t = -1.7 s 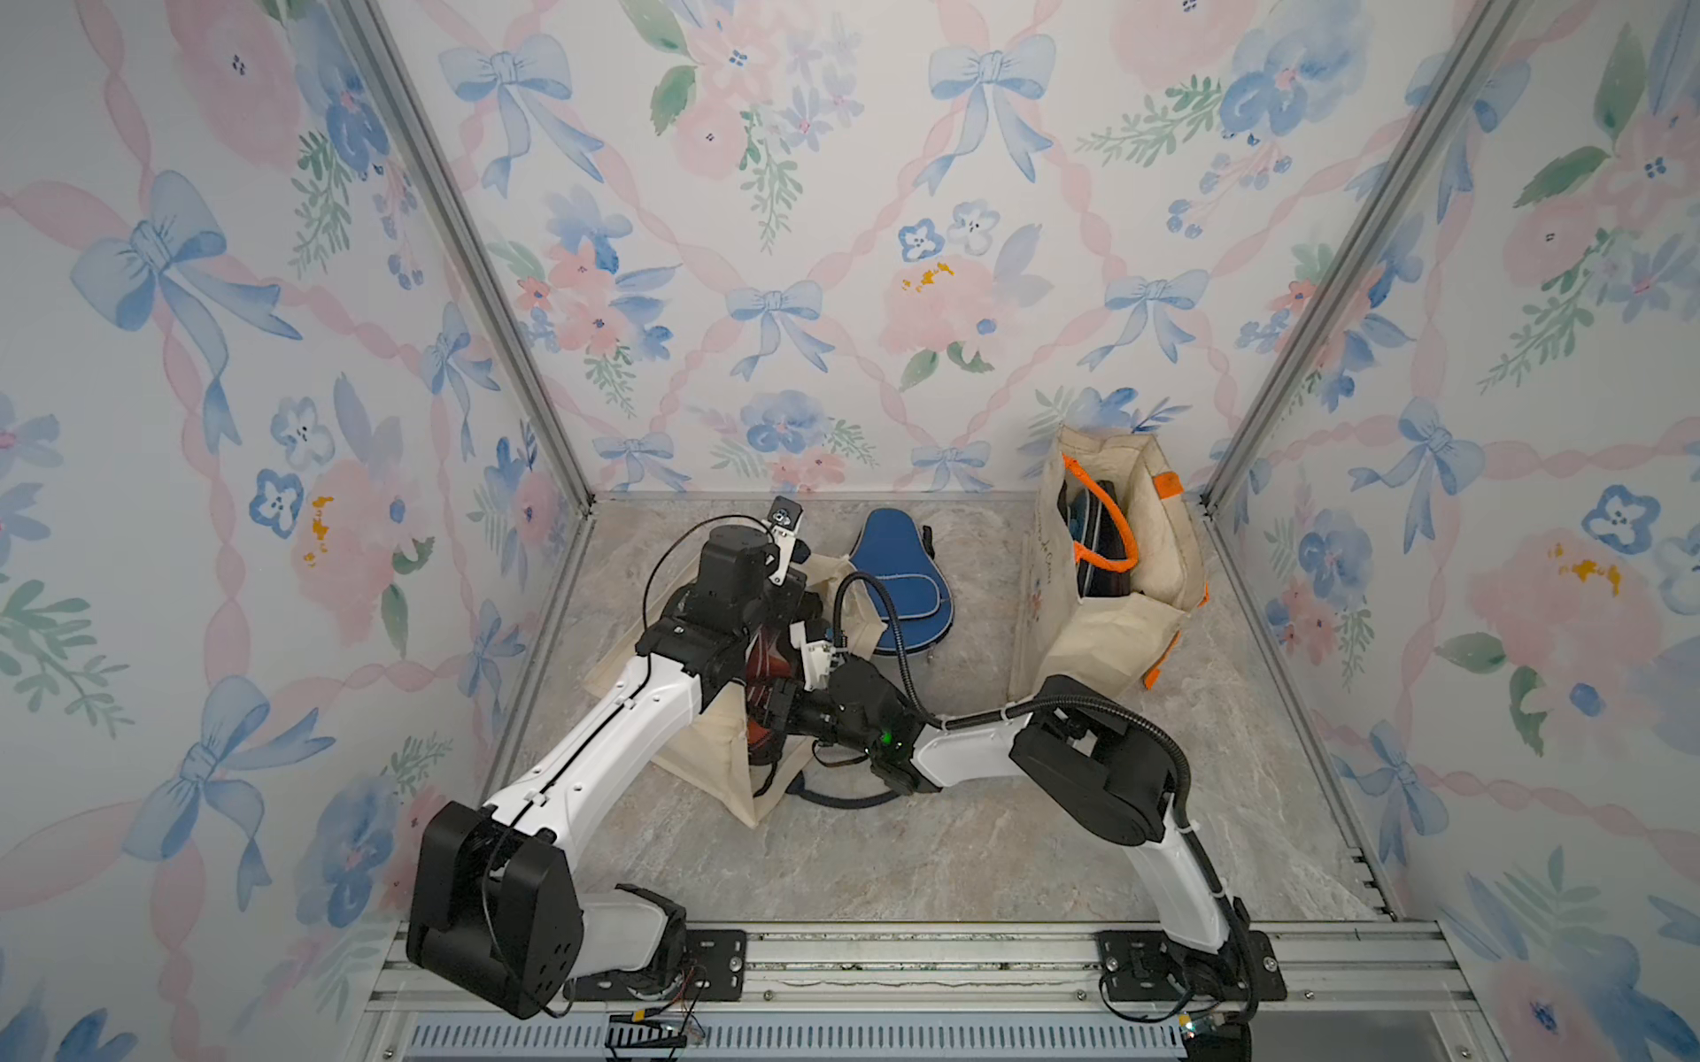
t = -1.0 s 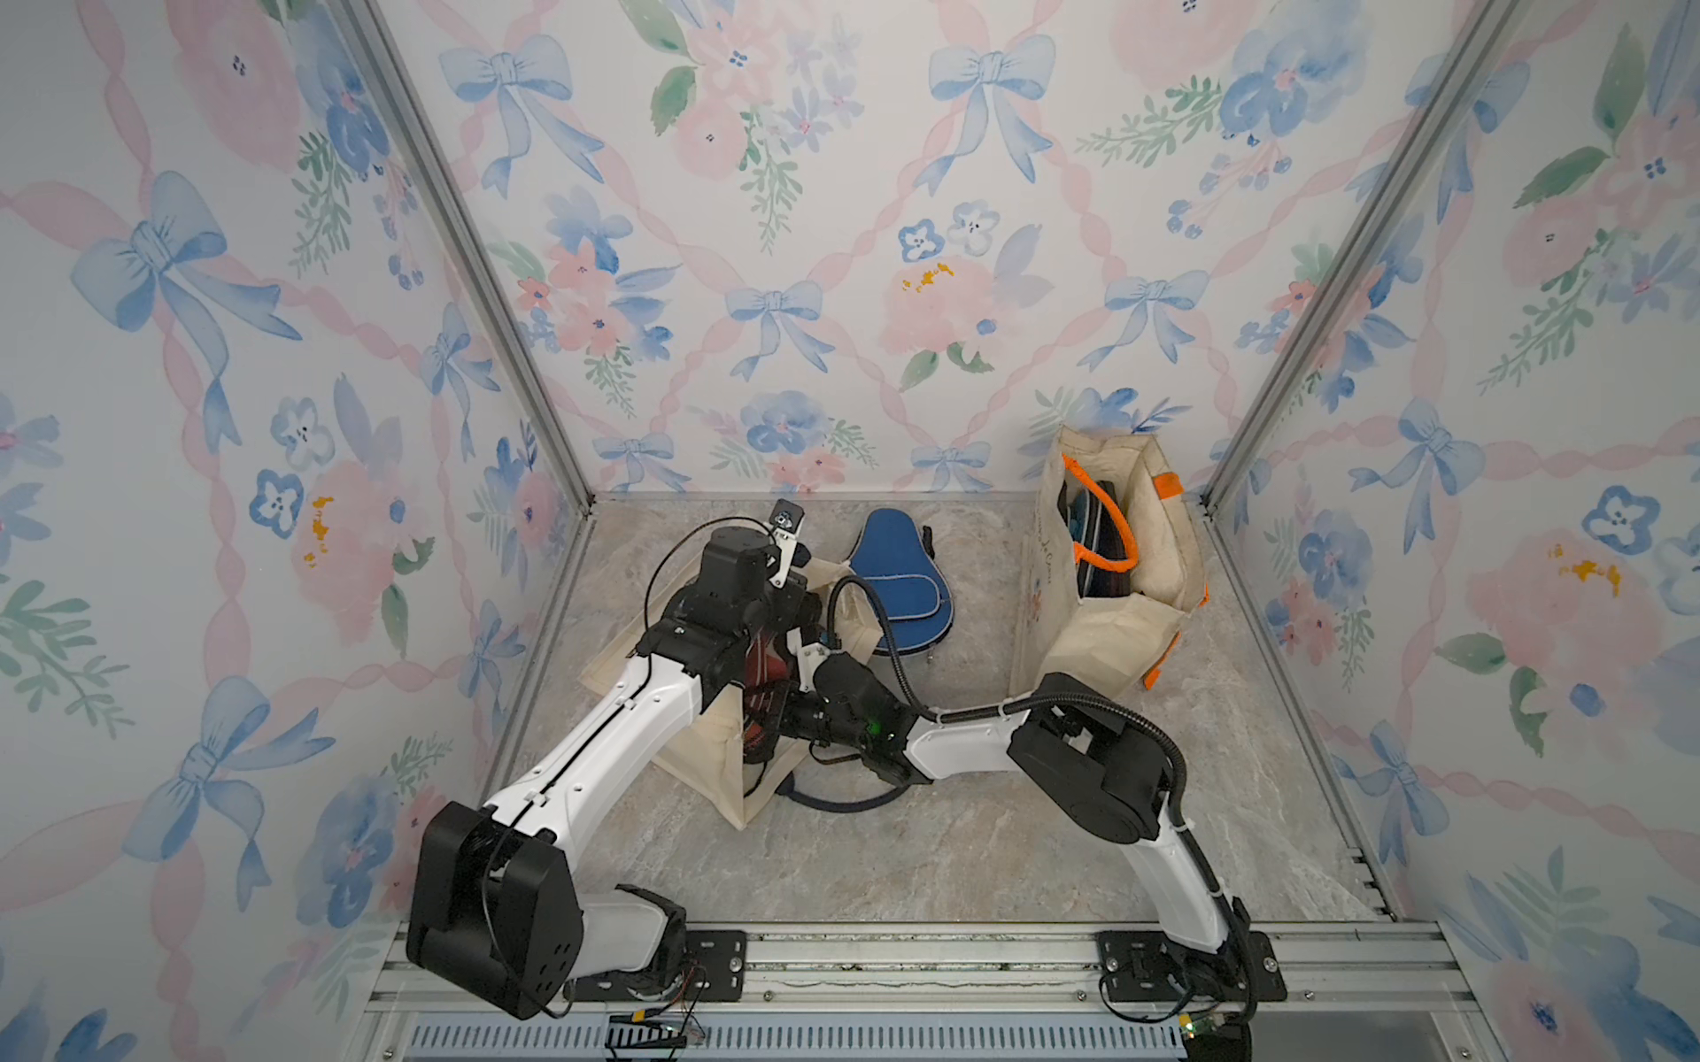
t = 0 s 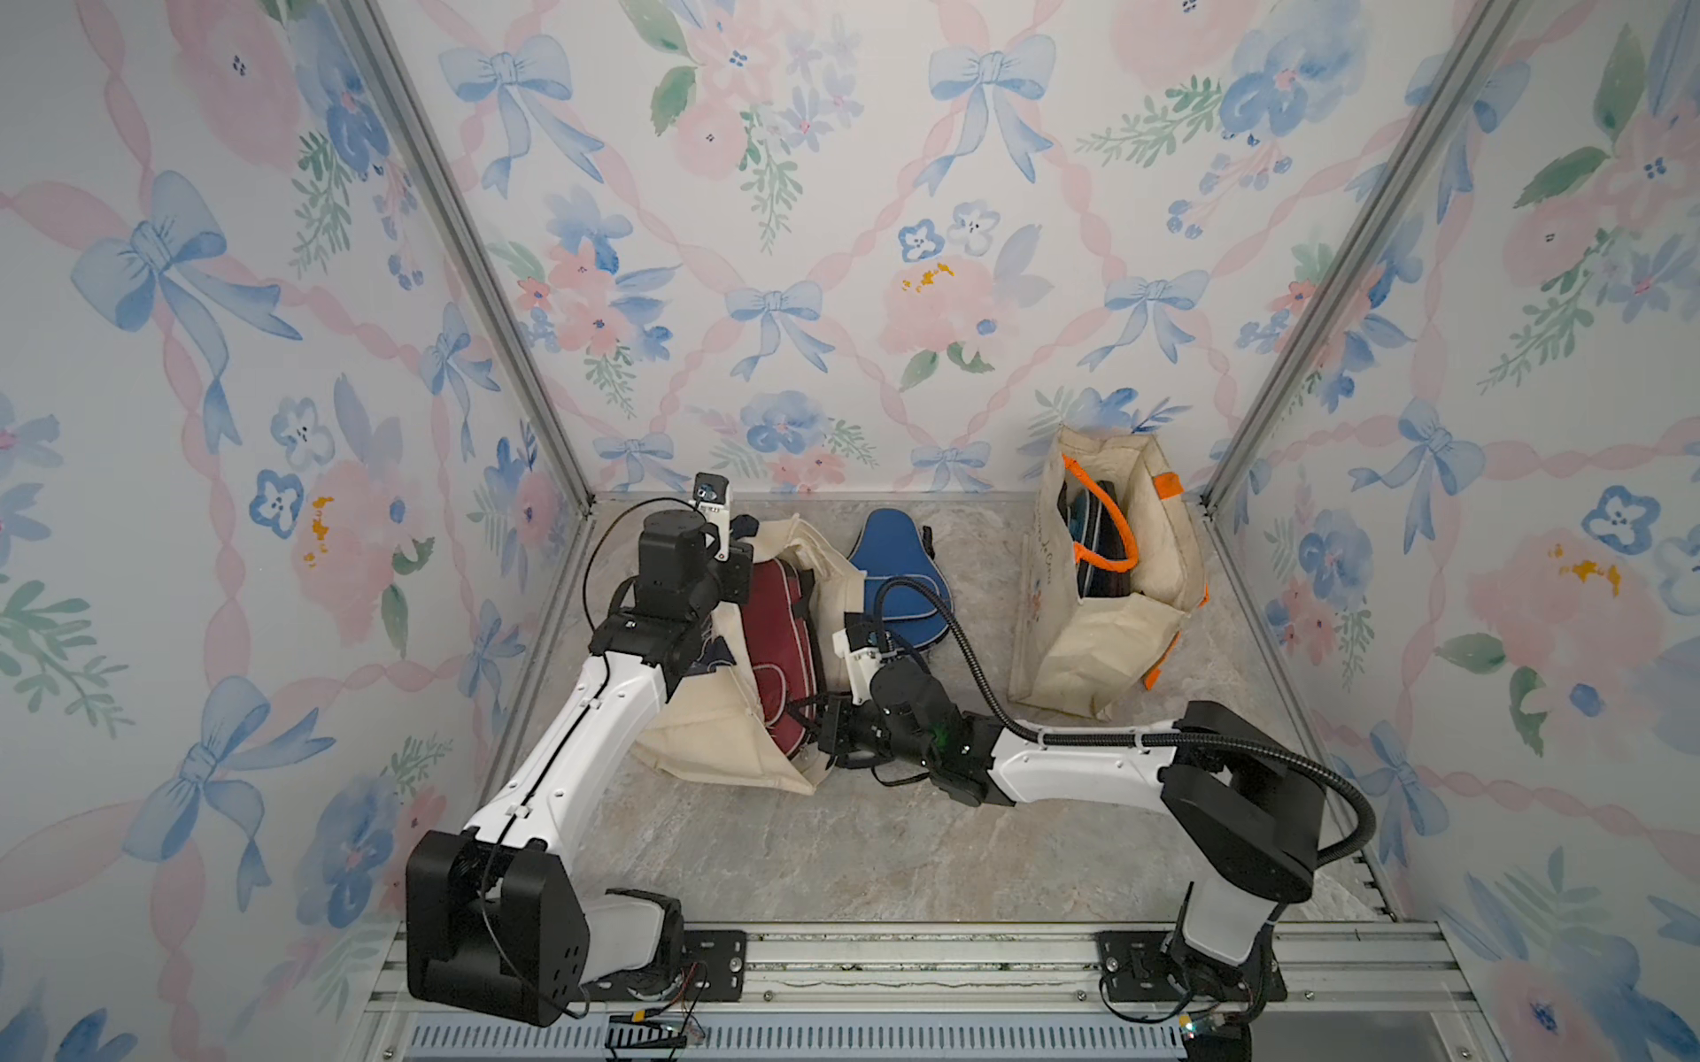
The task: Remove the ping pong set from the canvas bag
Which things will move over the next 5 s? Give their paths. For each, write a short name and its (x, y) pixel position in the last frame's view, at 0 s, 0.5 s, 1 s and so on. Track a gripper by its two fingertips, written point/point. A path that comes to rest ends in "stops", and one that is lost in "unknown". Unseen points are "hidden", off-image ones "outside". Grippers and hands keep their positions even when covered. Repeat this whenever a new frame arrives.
cream canvas bag with navy handles: (736, 661) (707, 658) (678, 654) (647, 648) (616, 643) (592, 640) (592, 640) (592, 640) (596, 640) (641, 638) (676, 637)
maroon paddle case: (781, 658) (827, 627) (851, 596) (840, 566) (830, 536) (807, 534) (754, 552) (760, 571) stops
clear case with red paddles: hidden hidden (720, 641) (689, 632) (657, 622) (630, 619) (630, 619) (630, 619) (633, 619) (673, 623) (707, 630)
robot's left gripper: (727, 539)/(730, 539) (682, 531)/(684, 531) (634, 534)/(637, 534) (579, 536)/(582, 535) (534, 545)/(537, 543) (490, 547)/(494, 545) (487, 548)/(490, 546) (498, 545)/(501, 543) (500, 545)/(503, 543) (557, 533)/(560, 532) (605, 526)/(608, 525)
robot's right gripper: (794, 705)/(799, 704) (851, 681)/(856, 679) (917, 631)/(922, 630) (894, 580)/(898, 580) (862, 525)/(866, 525) (826, 558)/(829, 559) (777, 572)/(781, 573) (773, 591)/(795, 600) (778, 597)/(827, 611) (809, 614)/(857, 609) (755, 595)/(793, 581)

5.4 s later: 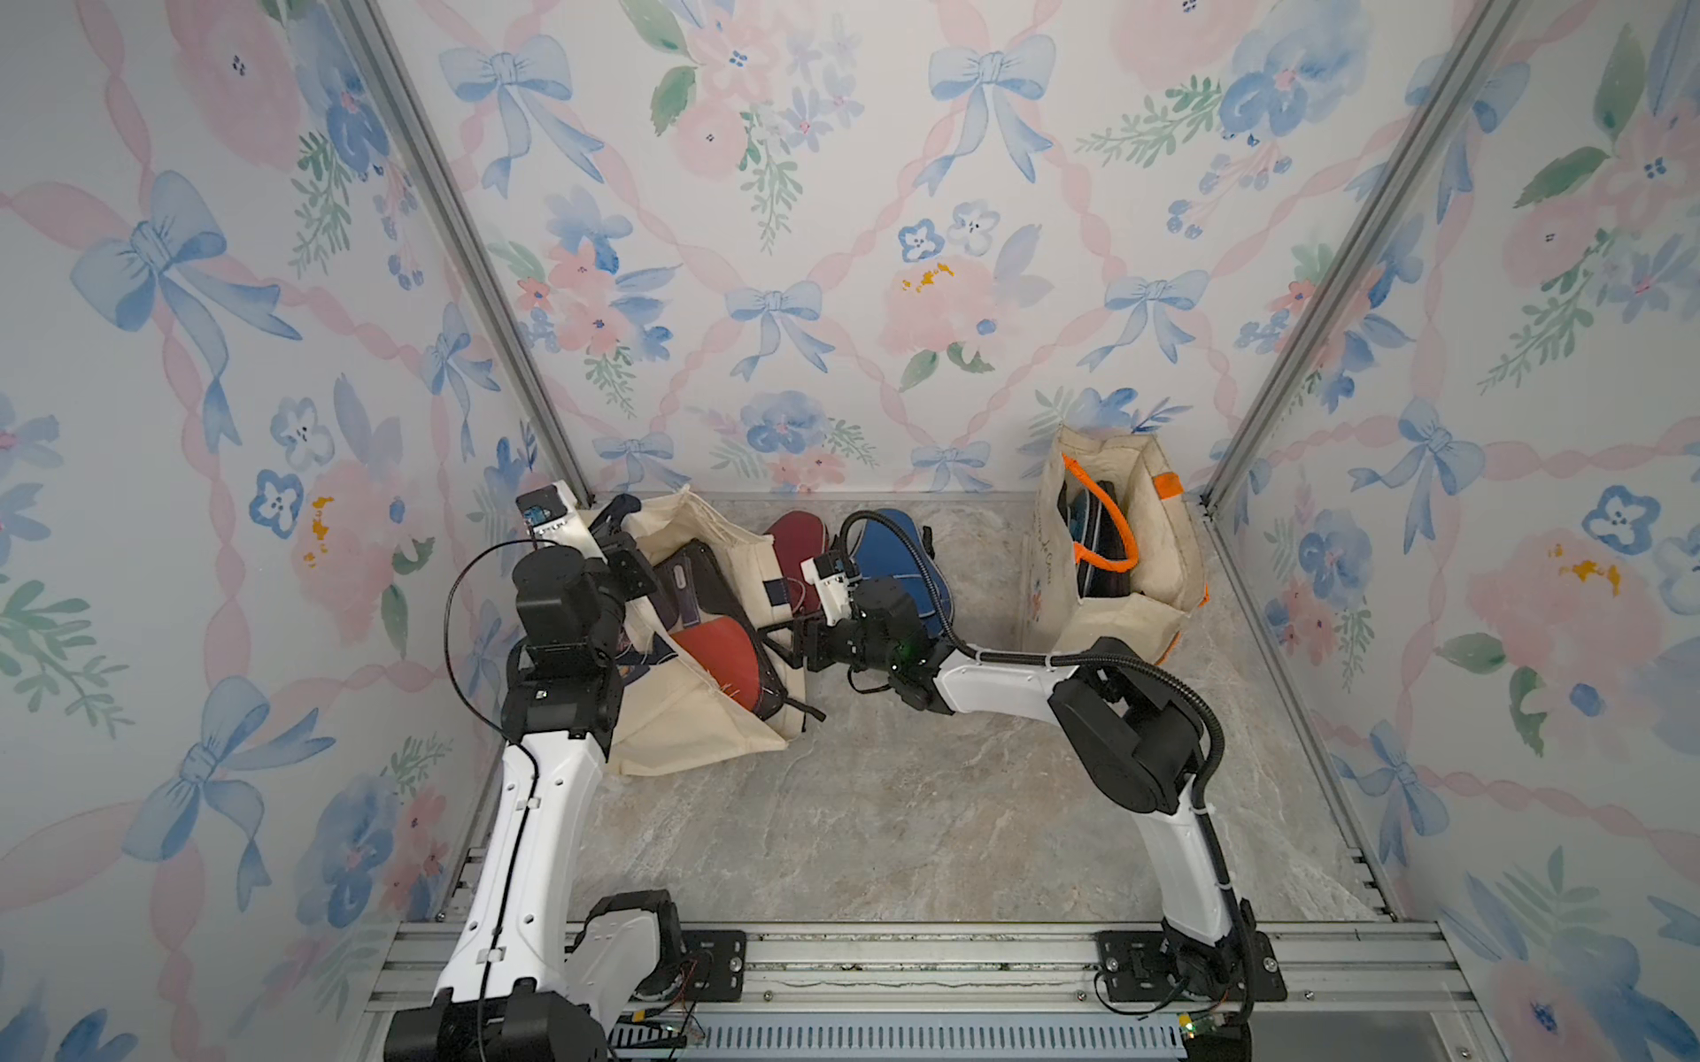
cream canvas bag with navy handles: (683, 640) (712, 649) (739, 656) (763, 661) stops
clear case with red paddles: (715, 632) (742, 647) (768, 662) (790, 675) (800, 680) (800, 680) (797, 677) (793, 673) stops
robot's left gripper: (612, 525)/(615, 524) (644, 525)/(647, 524) (722, 530)/(724, 530) (772, 541)/(775, 542) (776, 543)/(778, 544) stops
robot's right gripper: (758, 634)/(783, 624) (791, 647)/(791, 647) (835, 666)/(840, 664) (875, 690)/(904, 684) (883, 701)/(921, 690) (809, 735)/(846, 730) (804, 714)/(835, 721) (794, 697)/(822, 704) (781, 675)/(802, 679) (765, 669)/(791, 677) (760, 675)/(780, 682)

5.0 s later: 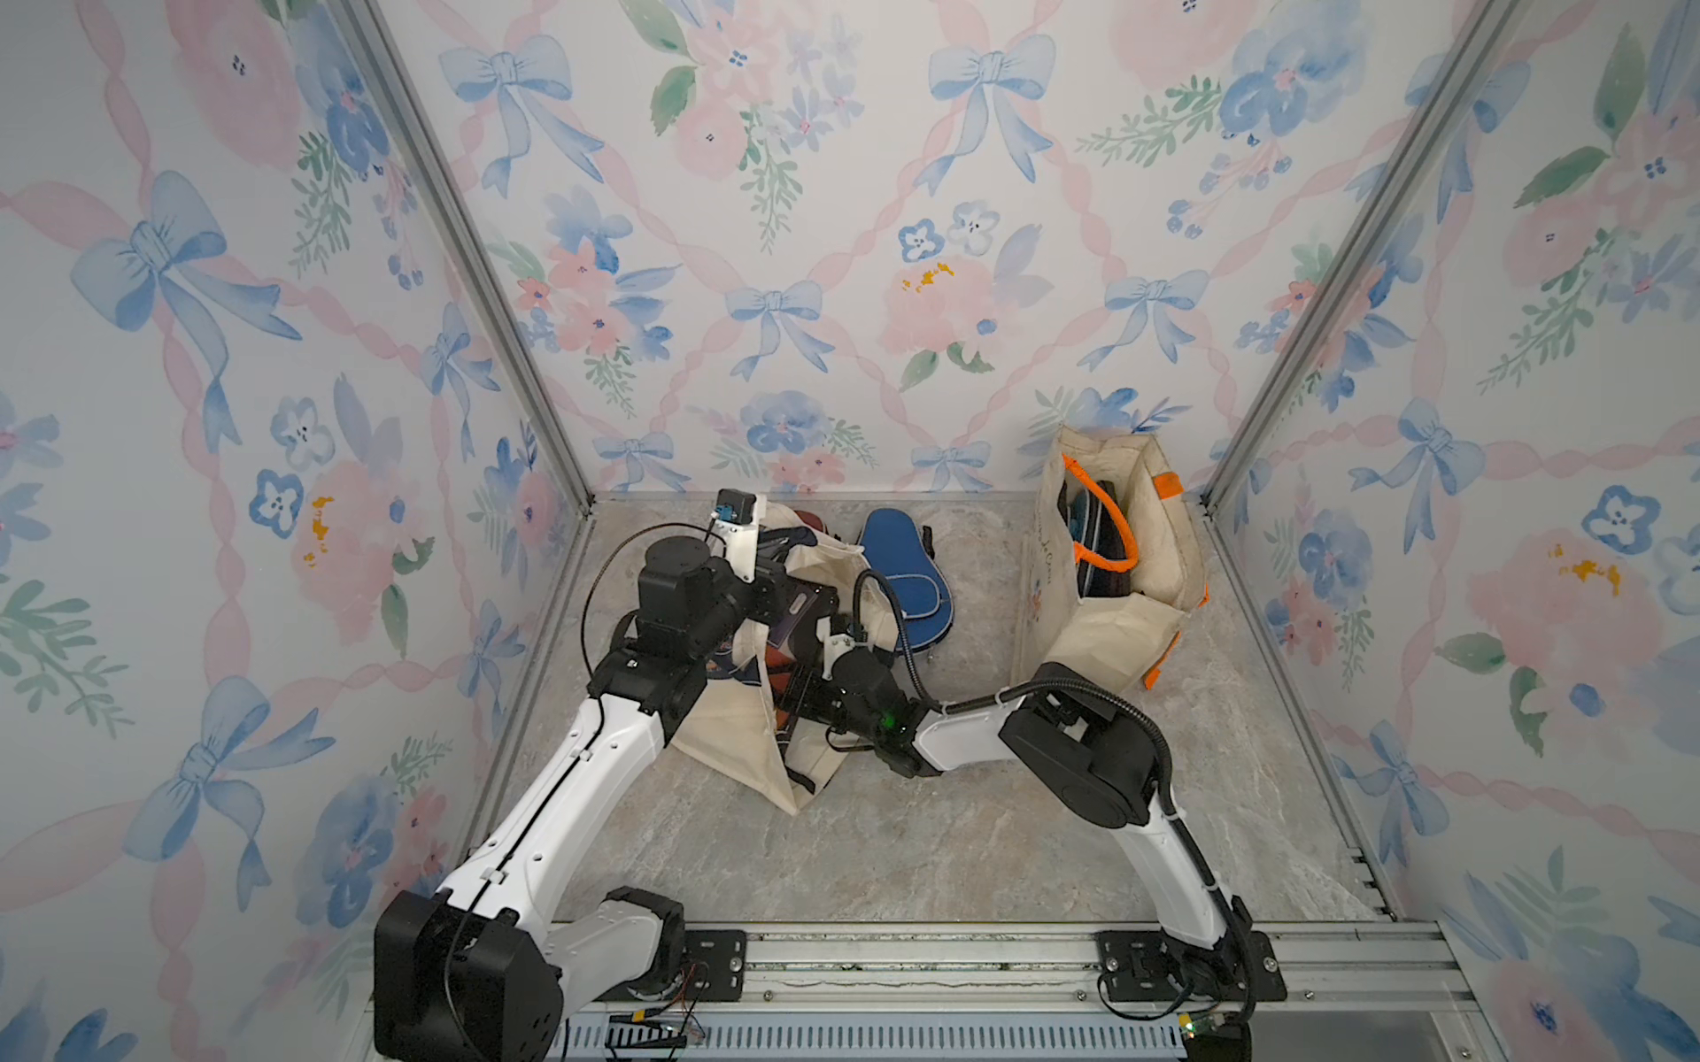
cream canvas bag with navy handles: (765, 661) (756, 659) (730, 645) (703, 619) (724, 569) (760, 541) (787, 490) (790, 481) (792, 482) (793, 494) (794, 499)
clear case with red paddles: (786, 669) (786, 662) (804, 645) (859, 621) (950, 580) (943, 596) (854, 627) (724, 646) (644, 660) stops
robot's left gripper: (785, 548)/(787, 549) (777, 542)/(779, 543) (659, 519)/(662, 519) (622, 513)/(625, 512) (635, 465)/(639, 464) (699, 411)/(703, 411) (685, 314)/(689, 315) (710, 302)/(714, 302) (707, 305)/(711, 305) (715, 321)/(719, 321) (714, 333)/(718, 333)
robot's right gripper: (760, 675)/(781, 682) (766, 670)/(772, 671) (809, 666)/(815, 665) (880, 639)/(887, 637) (949, 608)/(957, 606) (951, 619)/(958, 618) (850, 634)/(857, 633) (674, 645)/(680, 645) (640, 656)/(647, 658) (646, 659)/(653, 661) (652, 667)/(665, 672)

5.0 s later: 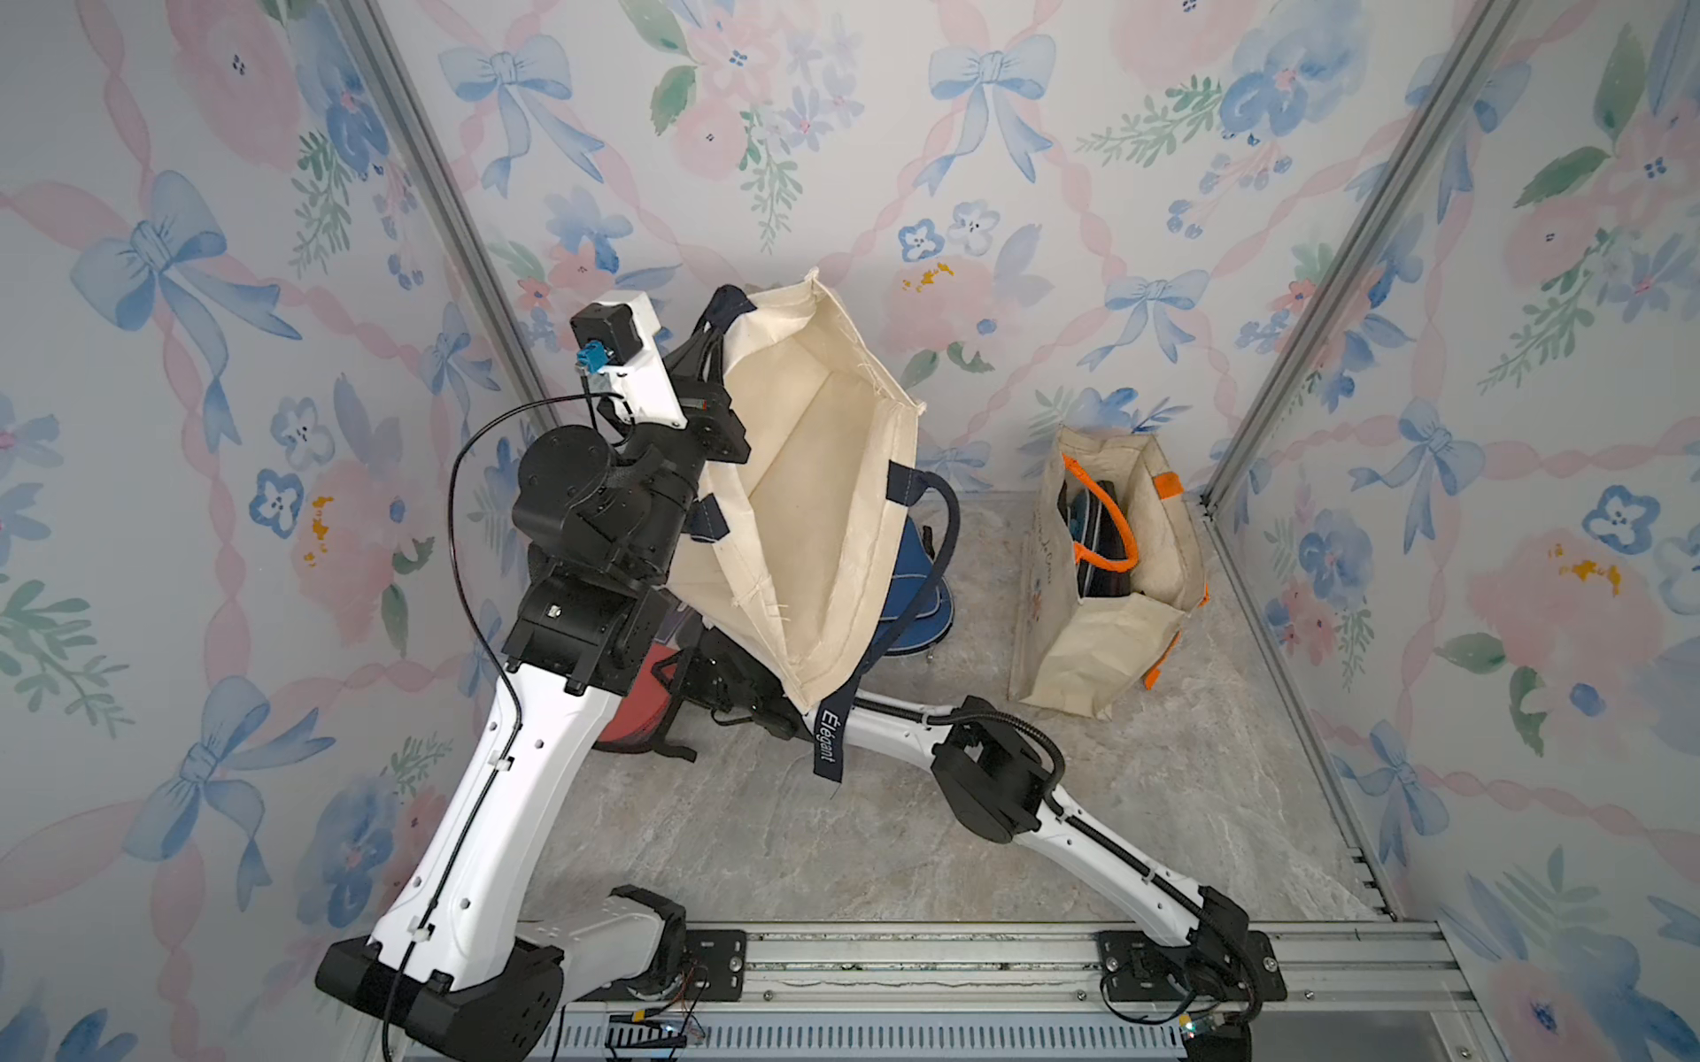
cream canvas bag with navy handles: (794, 499) (792, 497) (784, 494) (768, 510) (774, 590) (784, 646) (795, 686) (803, 708) (818, 737) (827, 745) (834, 747)
robot's left gripper: (713, 333)/(717, 333) (713, 332)/(717, 333) (695, 330)/(699, 330) (677, 358)/(680, 357) (714, 450)/(717, 450) (739, 507)/(742, 507) (770, 539)/(773, 539) (789, 557)/(792, 558) (819, 594)/(822, 595) (845, 621)/(847, 621) (860, 632)/(862, 633)
robot's right gripper: (653, 668)/(666, 673) (647, 670)/(695, 687) (716, 689)/(766, 702) (814, 713)/(865, 718) (910, 709)/(958, 714) (912, 704)/(951, 704) (877, 704)/(898, 702) (874, 690)/(890, 687) (866, 654)/(884, 651) (871, 635)/(886, 635) (874, 613)/(885, 614)

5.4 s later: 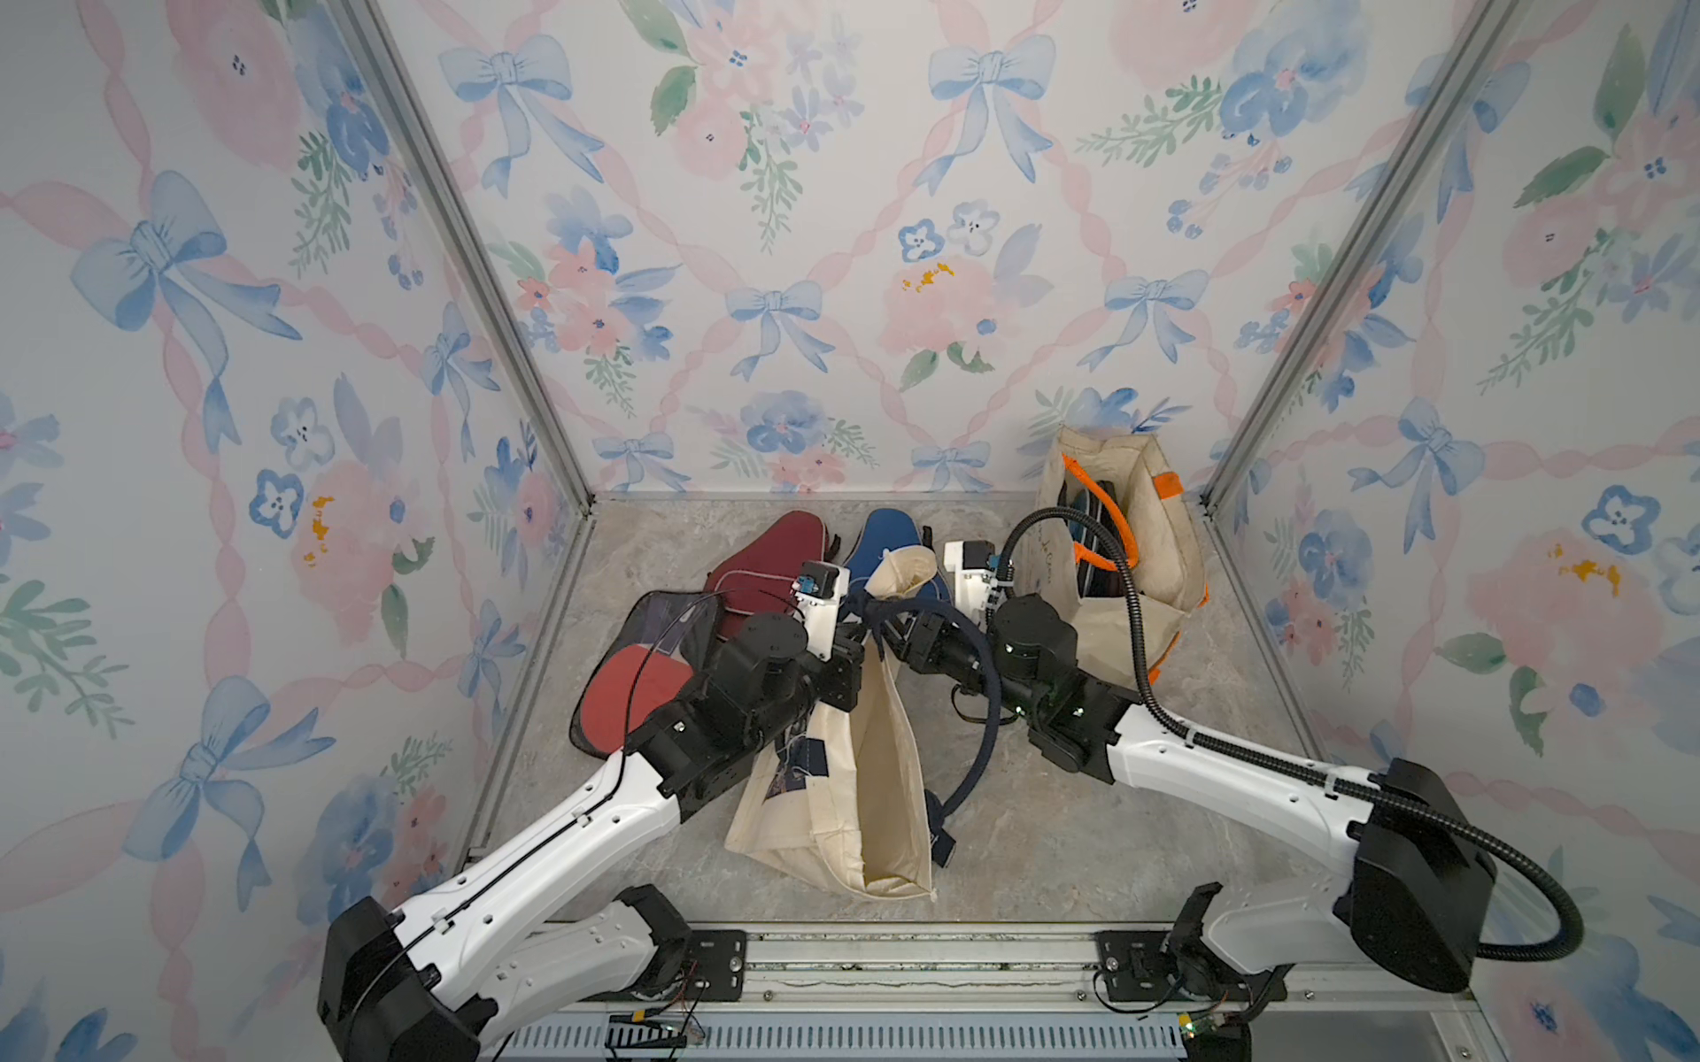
cream canvas bag with navy handles: (839, 749) (851, 750) (861, 743) (875, 721) (878, 703) (879, 698) (878, 698) (877, 696) (891, 694) stops
robot's left gripper: (863, 630)/(866, 631) (878, 636)/(880, 637) (876, 647)/(879, 648) (813, 614)/(859, 635) (756, 621)/(818, 632) (742, 648)/(809, 647) (798, 666)/(853, 666) (827, 663)/(880, 667) (854, 642)/(908, 655) (823, 647)/(885, 658) (803, 641)/(867, 646)
robot's right gripper: (871, 604)/(886, 606) (868, 599)/(890, 605) (875, 599)/(876, 599) (901, 582)/(901, 583) (922, 569)/(923, 570) (924, 570)/(925, 570) (917, 571)/(918, 571) (909, 569)/(910, 570) (900, 565)/(901, 565) stops

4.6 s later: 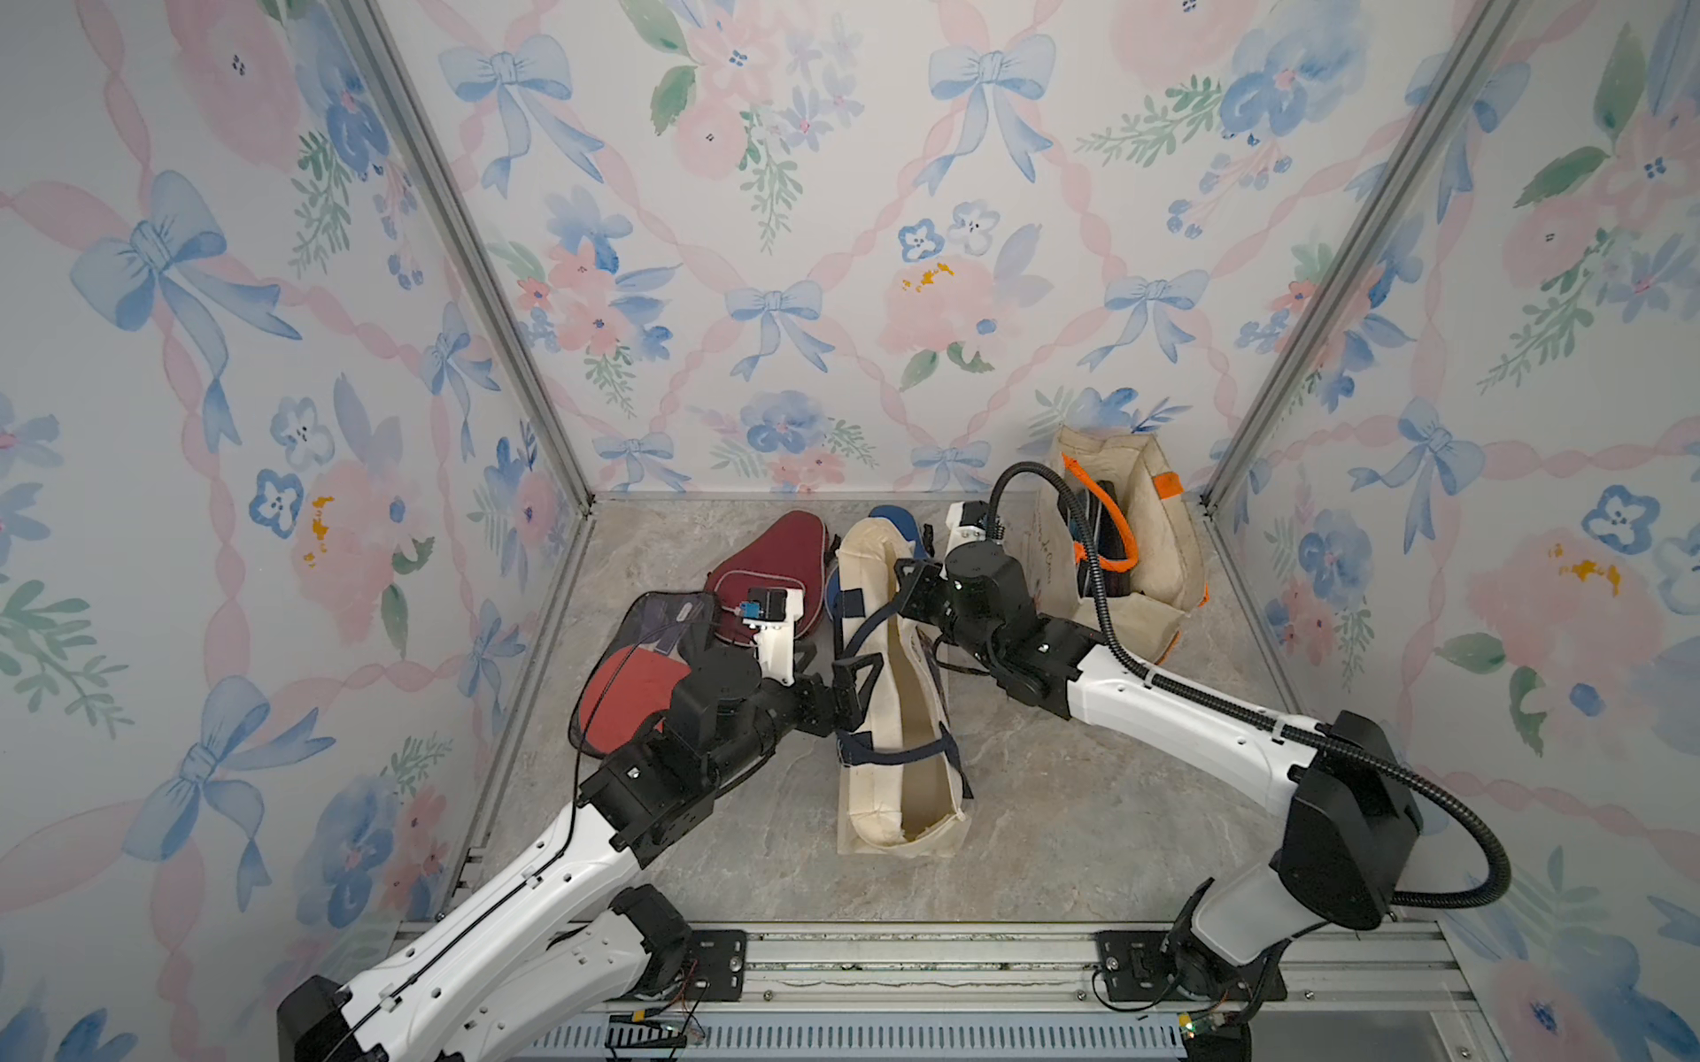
robot's left gripper: (817, 649)/(880, 660) (794, 643)/(858, 643) (786, 668)/(842, 656) (799, 664)/(845, 649) (823, 647)/(867, 634) (853, 601)/(895, 595) (808, 583)/(866, 577) (821, 599)/(880, 591) (835, 598)/(894, 593) (842, 606)/(896, 601) (868, 585)/(873, 585)
robot's right gripper: (899, 565)/(899, 565) (890, 565)/(912, 572) (891, 574)/(935, 583) (917, 592)/(955, 596) (936, 647)/(961, 650) (908, 660)/(934, 659) (908, 659)/(935, 656) (900, 669)/(928, 663) (887, 665)/(916, 659) (883, 664)/(911, 657) (901, 658)/(930, 650)

